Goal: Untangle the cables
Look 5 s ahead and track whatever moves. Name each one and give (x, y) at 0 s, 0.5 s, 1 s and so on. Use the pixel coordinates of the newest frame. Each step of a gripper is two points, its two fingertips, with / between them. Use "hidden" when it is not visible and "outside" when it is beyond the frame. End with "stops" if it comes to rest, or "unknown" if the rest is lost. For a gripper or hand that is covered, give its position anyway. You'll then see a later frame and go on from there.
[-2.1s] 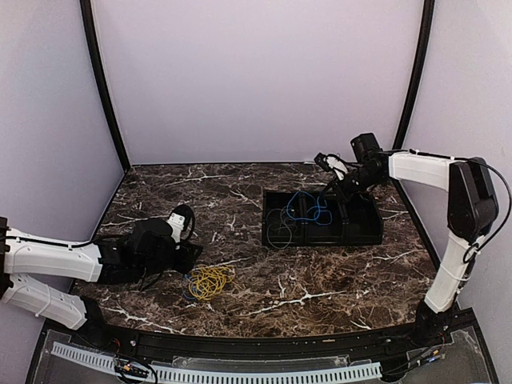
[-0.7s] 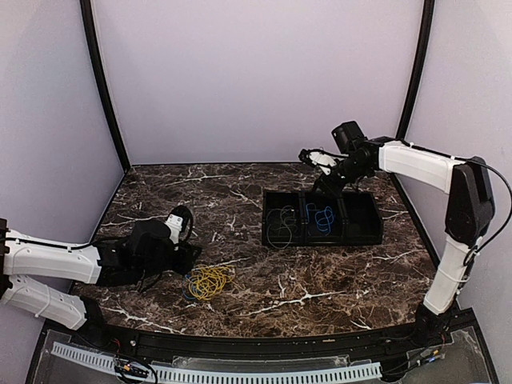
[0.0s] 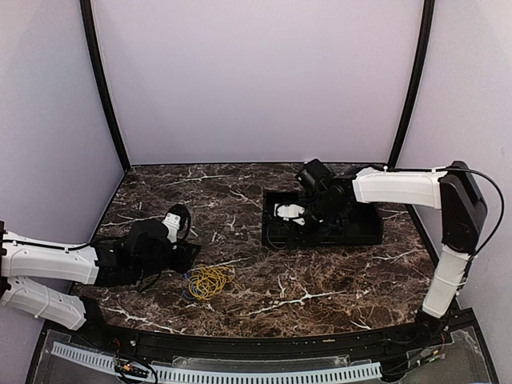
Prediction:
robot's left gripper: (187, 243)/(200, 248) (185, 244)/(197, 248) (183, 245)/(196, 249) (183, 247)/(196, 252) (182, 248)/(195, 252) (181, 249)/(194, 253) (179, 245)/(194, 250) (175, 250)/(191, 252) (169, 253)/(185, 253) stops
robot's right gripper: (290, 244)/(290, 237) (279, 257)/(278, 247) (279, 255)/(279, 247) (285, 255)/(284, 246) (282, 239)/(282, 230) (281, 218)/(282, 211) (274, 222)/(276, 212) (241, 261)/(240, 249) (247, 270)/(245, 259) (278, 250)/(279, 240) (279, 257)/(280, 249)

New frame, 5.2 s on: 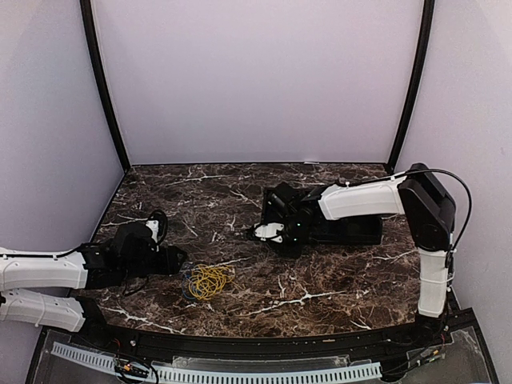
yellow cable: (211, 281) (211, 281) (211, 281) (211, 281) (211, 281) (211, 281) (211, 281) (211, 280) (211, 278) (217, 263) (227, 223)
yellow cable: (209, 282) (209, 282) (209, 282) (209, 282) (209, 282) (209, 282) (209, 282) (209, 282) (209, 282) (220, 277) (234, 264)
yellow cable: (207, 283) (207, 283) (207, 283) (207, 283) (207, 283) (207, 283) (207, 283) (207, 283) (208, 283) (219, 278) (233, 266)
blue cable: (190, 285) (190, 285) (190, 285) (190, 285) (190, 285) (190, 285) (190, 285) (190, 285) (191, 285) (207, 273) (225, 256)
robot's left gripper: (170, 254)/(186, 255) (170, 255)/(186, 255) (169, 253)/(185, 253) (168, 253)/(184, 253) (168, 254)/(184, 254) (171, 258)/(187, 259) (171, 258)/(186, 258) (171, 258)/(186, 258) (186, 247)/(199, 254) (210, 234)/(221, 247) (221, 253)/(227, 258)
robot's right gripper: (279, 252)/(279, 251) (282, 217)/(282, 217) (285, 213)/(285, 212) (289, 198)/(292, 189) (265, 219)/(267, 210) (236, 262)/(235, 252) (250, 296)/(247, 284) (245, 294)/(244, 288) (231, 264)/(231, 264) (220, 212)/(220, 211) (229, 131)/(229, 131)

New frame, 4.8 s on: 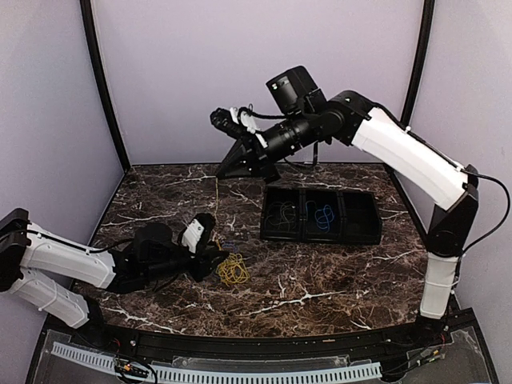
yellow cable: (226, 246) (229, 187) (271, 137) (291, 135) (288, 137) (292, 138) (337, 110) (371, 101) (373, 115) (376, 123) (374, 146)
yellow cable: (233, 269) (236, 258) (248, 263) (250, 264) (250, 264) (250, 264) (246, 266) (240, 268) stops
yellow cable: (232, 270) (235, 259) (241, 265) (242, 266) (242, 266) (243, 266) (236, 269) (229, 271) stops
blue cable: (226, 251) (223, 264) (229, 261) (239, 252) (241, 253) (240, 256) (229, 261) (220, 263) (219, 262) stops
robot's left gripper: (221, 246)/(228, 254) (223, 247)/(228, 252) (208, 259)/(213, 263) (189, 245)/(202, 250) (239, 222)/(253, 236) (251, 238)/(254, 242) (227, 258)/(227, 258) (213, 262)/(213, 262) (204, 249)/(215, 254) (200, 246)/(211, 251) (198, 244)/(209, 250)
robot's right gripper: (219, 175)/(219, 175) (243, 84)/(243, 84) (327, 7)/(327, 7) (343, 6)/(343, 5) (336, 15)/(336, 15) (334, 18)/(334, 17) outside (398, 19)/(398, 19) (401, 29)/(401, 28) (403, 39)/(403, 38) (394, 83)/(394, 83)

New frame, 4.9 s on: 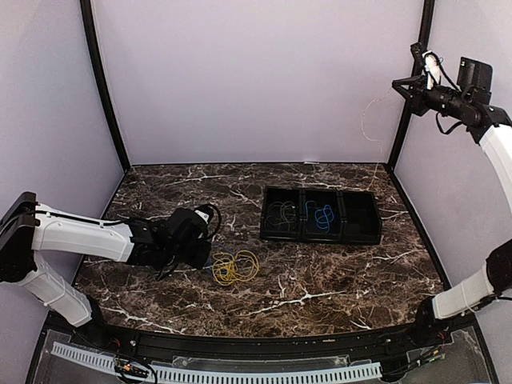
yellow cable: (374, 150) (374, 119) (375, 120) (384, 126) (390, 116) (387, 122) (376, 155) (372, 172) (367, 190) (362, 211) (362, 214)
robot's right gripper: (394, 84)/(394, 84) (403, 45)/(403, 44) (409, 32)/(409, 32) (398, 72)/(399, 72) (417, 27)/(417, 27) (418, 28)/(419, 28) (410, 67)/(410, 67) (399, 106)/(399, 106) (382, 129)/(383, 129) (373, 183)/(373, 183) (361, 209)/(361, 209)

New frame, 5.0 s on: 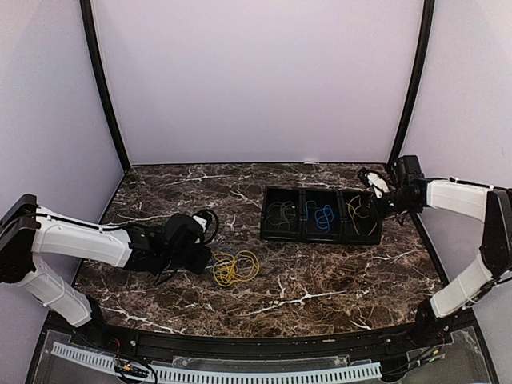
yellow cable: (238, 266) (238, 266) (238, 266) (238, 266) (238, 266) (238, 264) (237, 248) (241, 214) (287, 143) (324, 171) (352, 193)
yellow cable: (226, 269) (226, 269) (226, 269) (226, 269) (226, 269) (226, 270) (222, 275) (216, 279) (213, 285) stops
blue cable: (218, 262) (218, 263) (218, 265) (218, 266) (218, 266) (217, 268) (211, 275) (206, 282) (201, 288) stops
robot's left gripper: (199, 250)/(211, 255) (197, 253)/(209, 258) (194, 249)/(206, 254) (195, 244)/(211, 248) (192, 239)/(207, 240) (192, 243)/(206, 246) (225, 232)/(239, 240) (233, 239)/(243, 244) (218, 257)/(230, 264) (224, 232)/(237, 238) (202, 223)/(215, 229)
robot's right gripper: (361, 209)/(361, 209) (357, 210)/(361, 207) (363, 187)/(371, 181) (307, 204)/(310, 198) (245, 257)/(246, 246) (248, 254)/(248, 254) (232, 218)/(232, 218) (237, 170)/(237, 170) (316, 123)/(316, 122) (351, 157)/(351, 157) (362, 167)/(363, 167)

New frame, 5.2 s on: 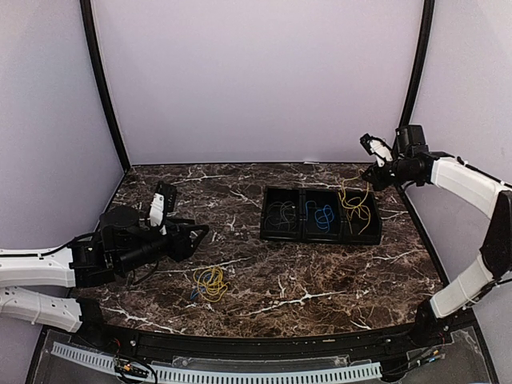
yellow cable: (354, 197) (357, 211) (359, 217) stops
robot's left gripper: (195, 223)/(208, 228) (197, 229)/(212, 235) (197, 229)/(213, 236) (196, 235)/(215, 242) (186, 251)/(202, 252) (176, 268)/(191, 266) (174, 271)/(189, 269) (177, 272)/(191, 270) (180, 273)/(194, 271) (181, 273)/(196, 272) (190, 246)/(201, 250)
robot's right gripper: (364, 176)/(364, 176) (359, 205)/(359, 205) (353, 210)/(359, 207) (349, 190)/(355, 185) (277, 227)/(278, 219) (228, 257)/(227, 247) (222, 265)/(220, 256) (219, 270)/(217, 262) (221, 275)/(218, 267) (218, 276)/(217, 274) (219, 250)/(219, 250)

